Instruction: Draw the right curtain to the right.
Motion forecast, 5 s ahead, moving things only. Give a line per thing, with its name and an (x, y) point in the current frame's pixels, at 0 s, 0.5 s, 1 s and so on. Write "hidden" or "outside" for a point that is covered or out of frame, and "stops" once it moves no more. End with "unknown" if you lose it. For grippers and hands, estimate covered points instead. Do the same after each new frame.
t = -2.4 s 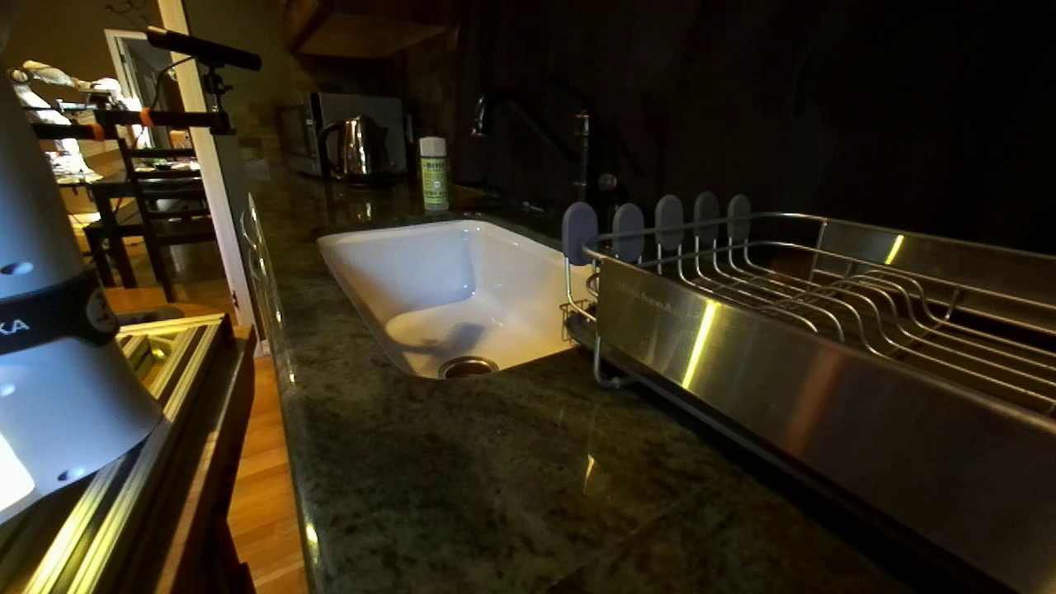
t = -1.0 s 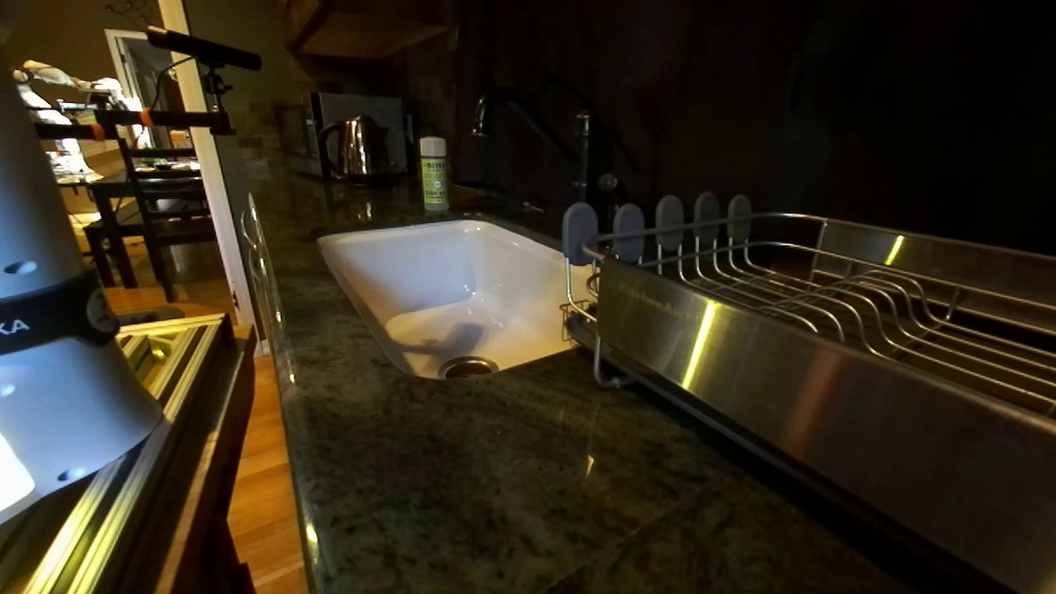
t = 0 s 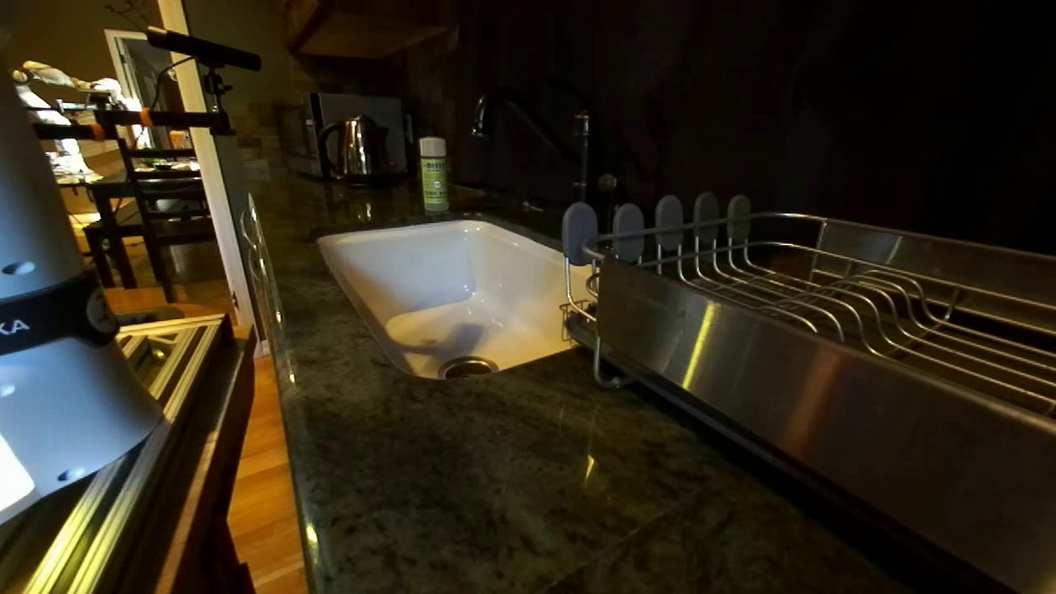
dark curtain: (865, 106) (865, 106) (865, 106) (866, 106) (870, 106) (872, 106) (883, 109) (893, 112) stops

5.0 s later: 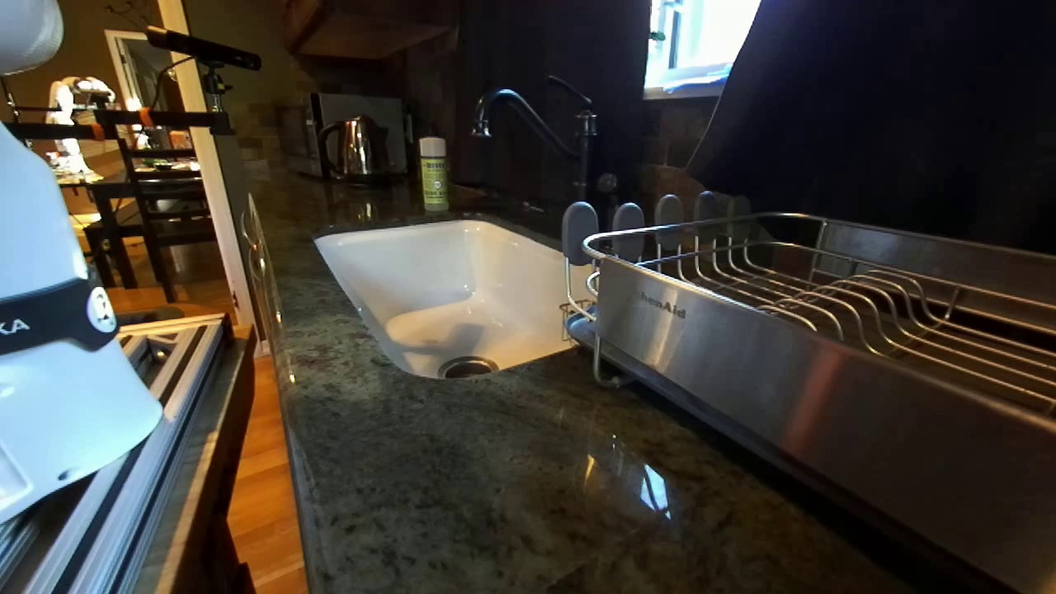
dark curtain: (898, 112) (918, 115) (938, 117) (962, 121) (996, 128) (990, 122) (987, 116) (959, 112) (960, 115) (989, 120) (1021, 132)

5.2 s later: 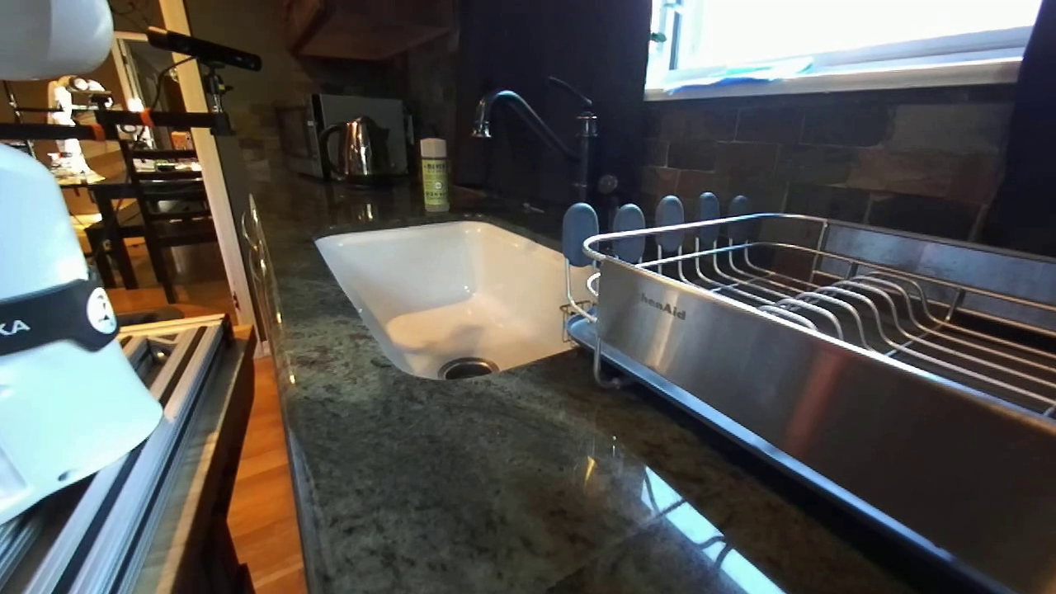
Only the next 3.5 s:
dark curtain: (1033, 139) (1016, 128) (983, 122) (974, 132) (970, 148) stops

